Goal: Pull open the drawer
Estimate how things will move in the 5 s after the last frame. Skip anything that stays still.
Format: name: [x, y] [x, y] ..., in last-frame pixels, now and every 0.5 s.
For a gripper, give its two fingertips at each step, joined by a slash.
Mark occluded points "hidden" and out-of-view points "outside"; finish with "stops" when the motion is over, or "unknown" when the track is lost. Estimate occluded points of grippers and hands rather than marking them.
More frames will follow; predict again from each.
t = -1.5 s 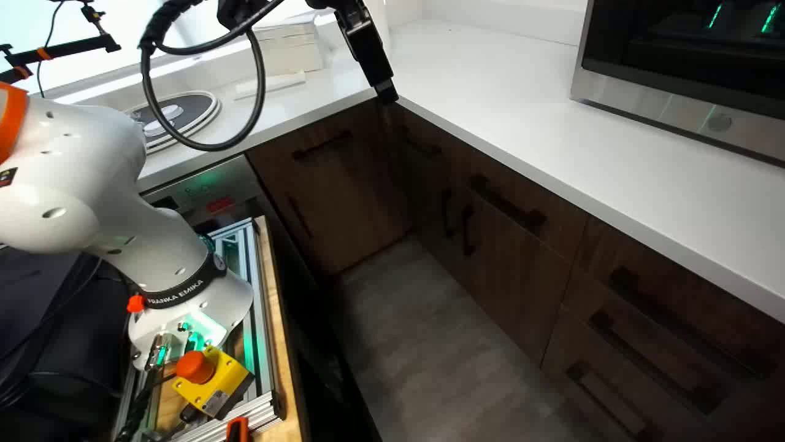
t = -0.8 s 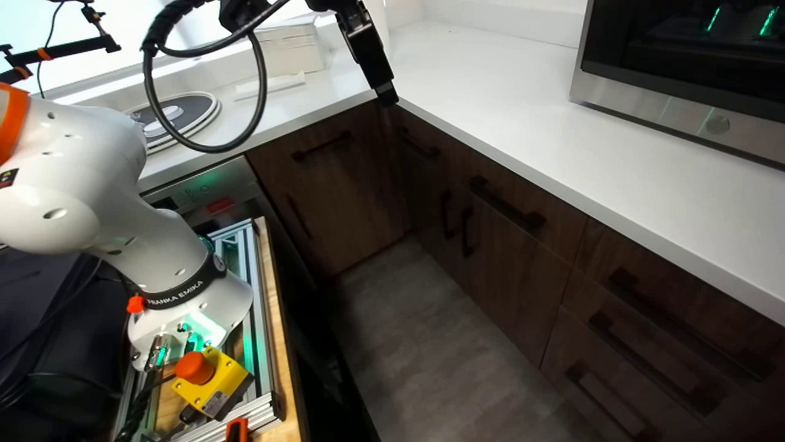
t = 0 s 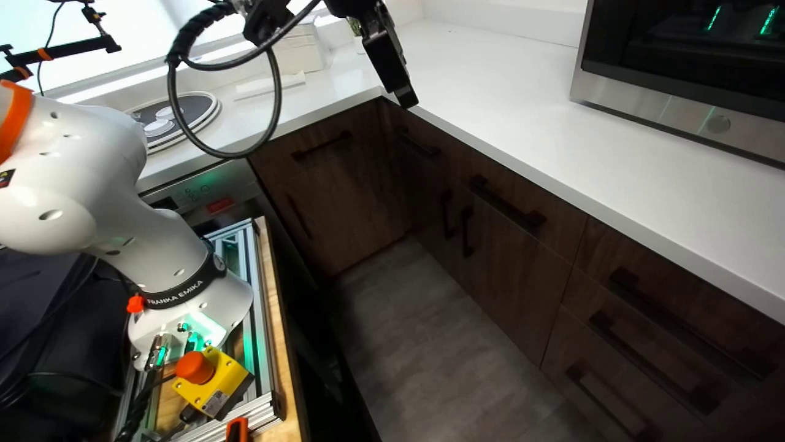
dark wood drawer with white interior: [518, 203] [518, 203] [518, 203] [518, 203] [518, 203] [518, 203] [518, 203] [518, 203] [518, 203] [515, 205] [506, 213]
gripper: [412, 105]/[401, 70] [466, 168]/[471, 129] [477, 187]/[487, 149] [476, 185]/[487, 147] [469, 194]/[484, 158] [481, 221]/[498, 186] [496, 233]/[512, 198] [501, 238]/[517, 206] [498, 242]/[515, 211] [488, 242]/[507, 213] [460, 246]/[481, 218]

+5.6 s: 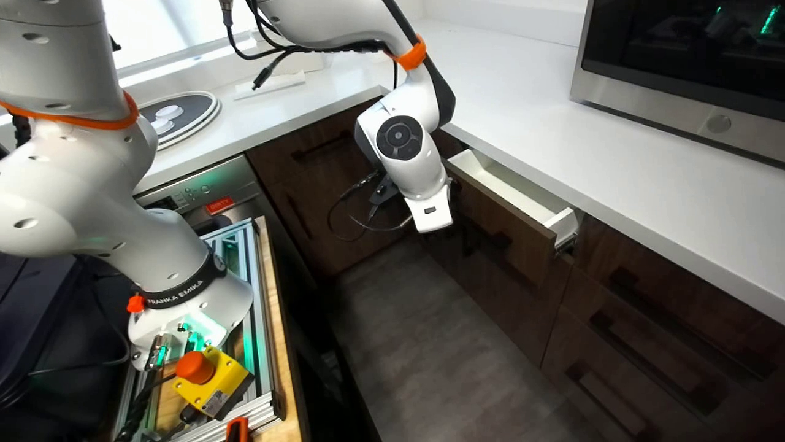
gripper: [433, 235]/[452, 206] [397, 222]/[407, 192] [411, 218]/[411, 192] [412, 220]/[411, 195] [465, 213]/[452, 197] [483, 182]/[471, 175] [487, 172]/[485, 171] [494, 178]/[494, 178] [501, 182]/[501, 182] [499, 193]/[498, 193] [477, 205]/[477, 204]

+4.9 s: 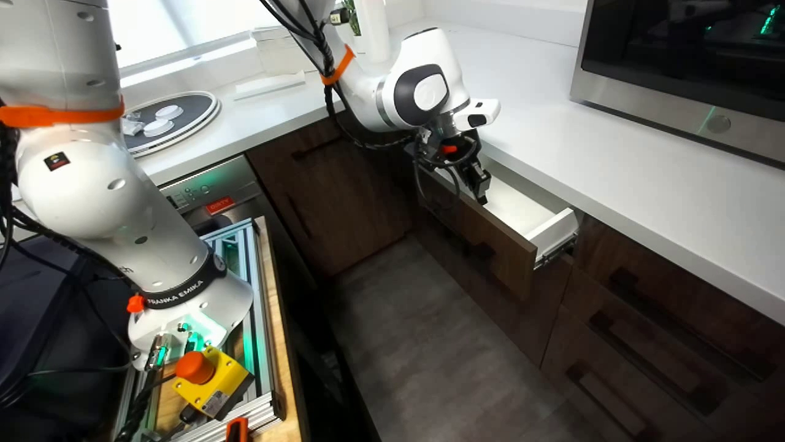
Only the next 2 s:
dark wood drawer with white interior: [494, 220] [484, 226] [475, 230] stops
gripper: [483, 203]/[483, 203] [450, 214]/[450, 214] [428, 220]/[428, 220] [422, 212]/[421, 210] [432, 150]/[422, 142]

